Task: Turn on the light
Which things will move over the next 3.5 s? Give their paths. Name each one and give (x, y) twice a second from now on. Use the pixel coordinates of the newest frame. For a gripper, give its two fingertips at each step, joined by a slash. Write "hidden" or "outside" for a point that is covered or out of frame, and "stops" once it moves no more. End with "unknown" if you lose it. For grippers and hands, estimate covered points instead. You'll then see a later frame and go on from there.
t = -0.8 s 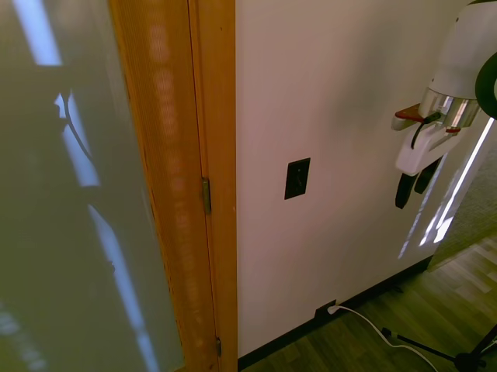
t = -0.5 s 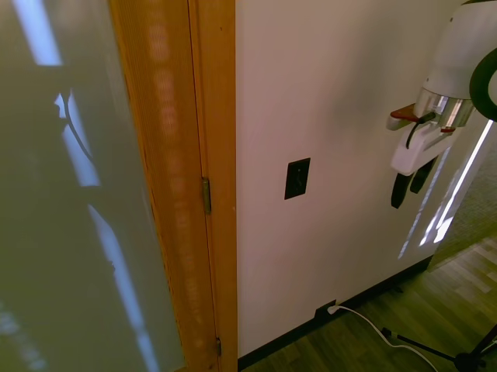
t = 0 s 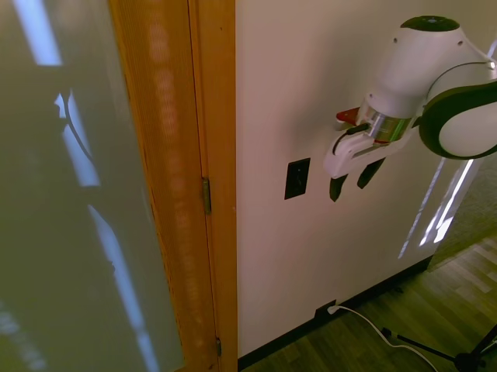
robot gripper: (334, 202)/(361, 188) (308, 197)/(336, 188) (291, 194)/(320, 187) (292, 192)/(316, 188) (297, 191)/(309, 189) (302, 185)/(306, 185) (305, 173)/(308, 173) (308, 164)/(311, 163)

